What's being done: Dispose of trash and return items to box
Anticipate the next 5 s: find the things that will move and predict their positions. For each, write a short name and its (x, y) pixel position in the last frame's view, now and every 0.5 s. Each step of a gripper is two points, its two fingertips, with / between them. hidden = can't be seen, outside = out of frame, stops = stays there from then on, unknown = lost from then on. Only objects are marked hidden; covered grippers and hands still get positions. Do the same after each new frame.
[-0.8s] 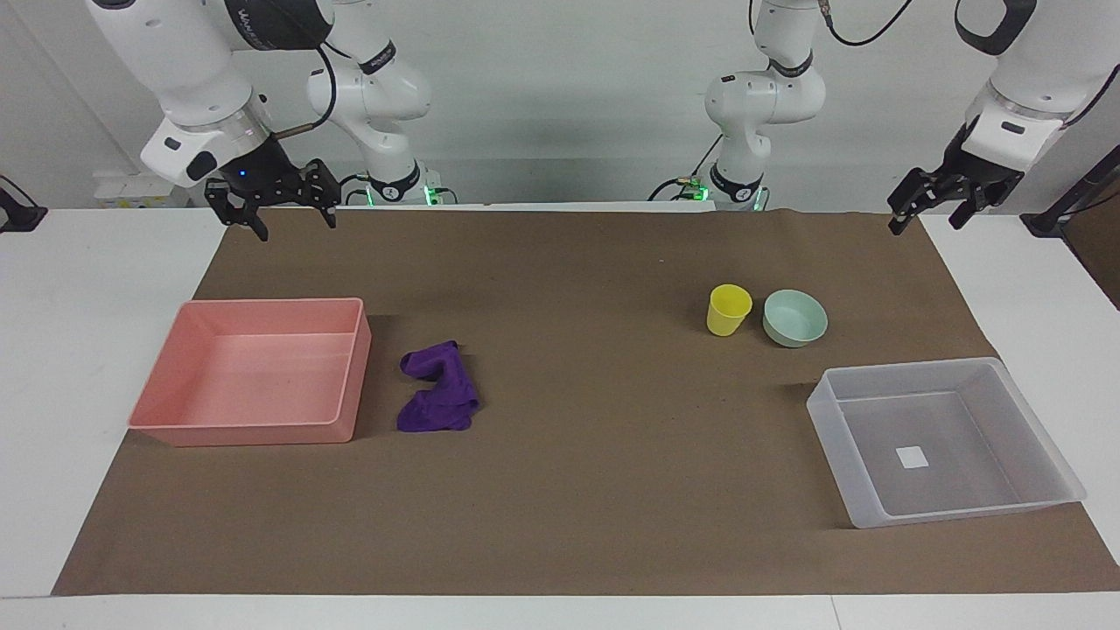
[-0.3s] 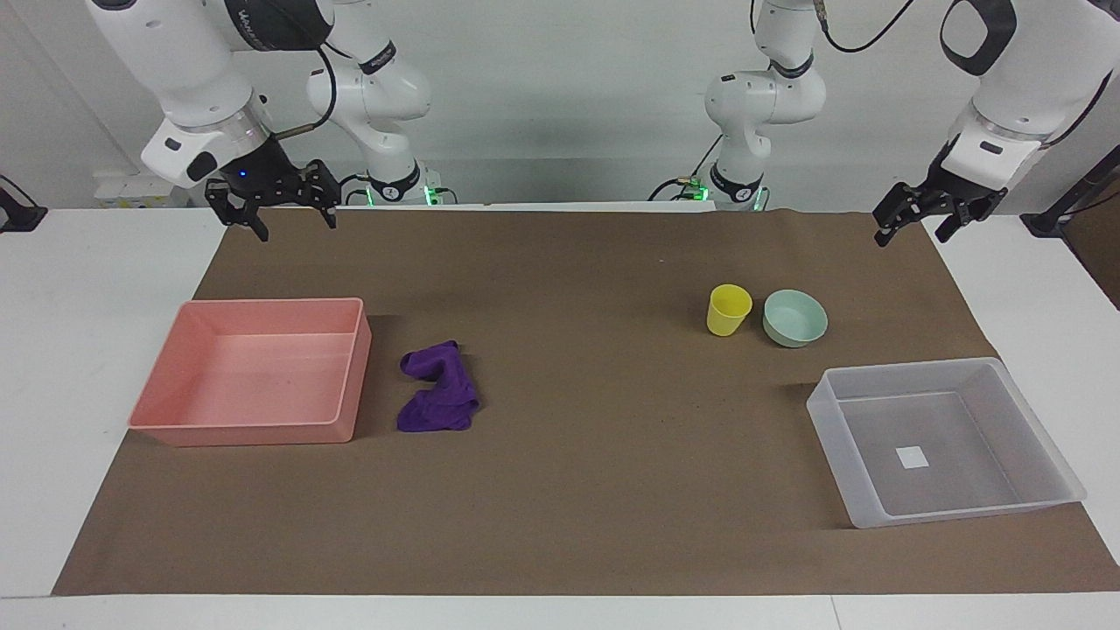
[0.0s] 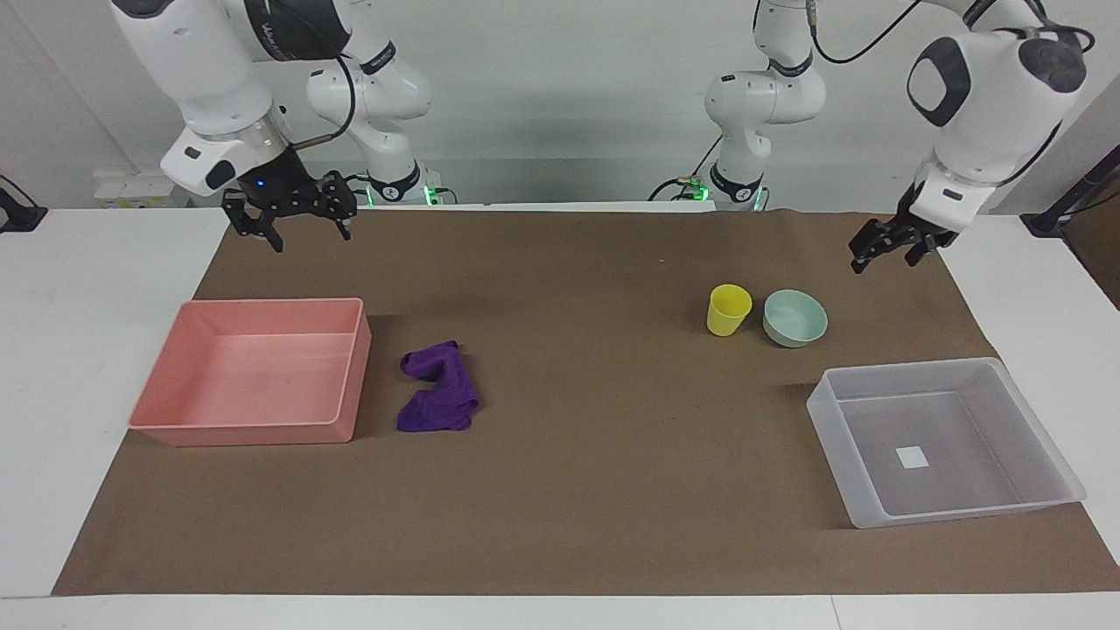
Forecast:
purple cloth: (439, 389) (439, 389) (439, 389) (439, 391) (430, 383) (376, 349) (292, 345) (293, 364) (299, 374) stops
pale green bowl: (795, 317) (795, 317) (799, 308) (832, 310) (898, 371) (908, 454) stops
yellow cup: (728, 310) (728, 310) (728, 310) (728, 310) (728, 310) (728, 310) (728, 310) (728, 310) (728, 310) (730, 311) (772, 305)
robot's left gripper: (861, 269)/(911, 261) (796, 304)/(834, 296) (797, 314)/(807, 311) (849, 289)/(851, 288) (933, 380)/(934, 379) (925, 446)/(927, 445) (937, 423)/(965, 405) (787, 317)/(832, 305) (728, 308)/(760, 298) (744, 309)/(746, 309) (770, 305)/(772, 305)
robot's right gripper: (282, 246)/(344, 235) (368, 334)/(424, 319) (425, 388)/(473, 374) (440, 395)/(465, 388) (440, 380)/(447, 378) (381, 332)/(389, 330) (288, 332)/(295, 331) (296, 358)/(303, 358) (280, 358)/(325, 353) (289, 321)/(345, 312) (270, 265)/(330, 255)

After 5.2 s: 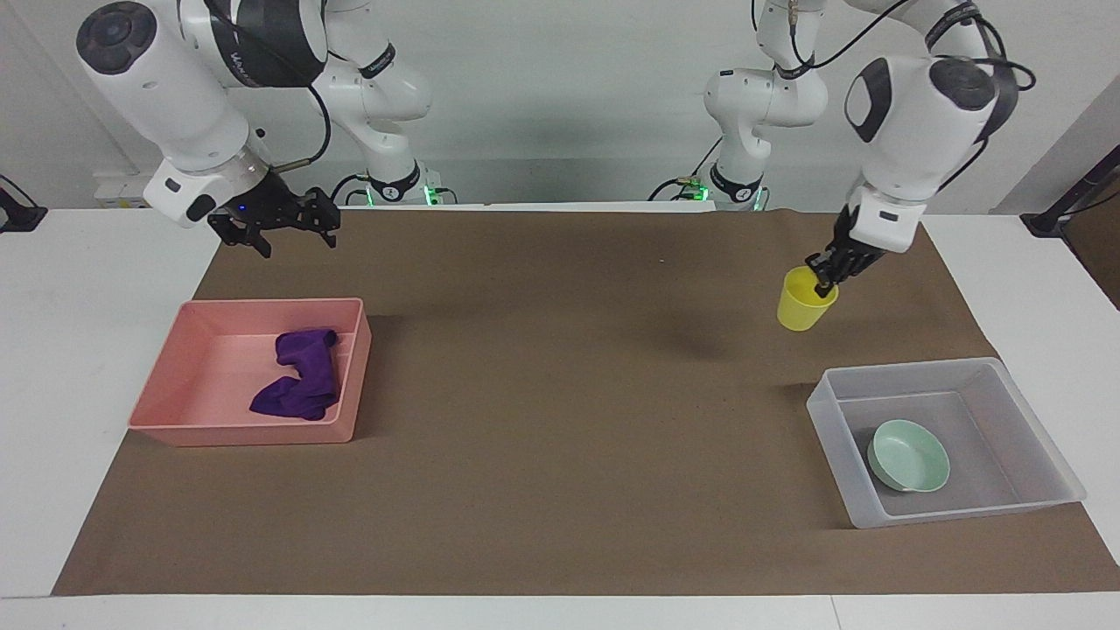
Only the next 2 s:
yellow cup: (805, 299) (901, 354) (924, 423) (913, 442) (910, 439)
robot's left gripper: (823, 294)/(824, 294) (932, 354)/(933, 353) (946, 419)/(947, 419) (924, 433)/(930, 430) (921, 392)/(962, 377)
robot's right gripper: (271, 252)/(331, 242) (286, 247)/(347, 236) stops

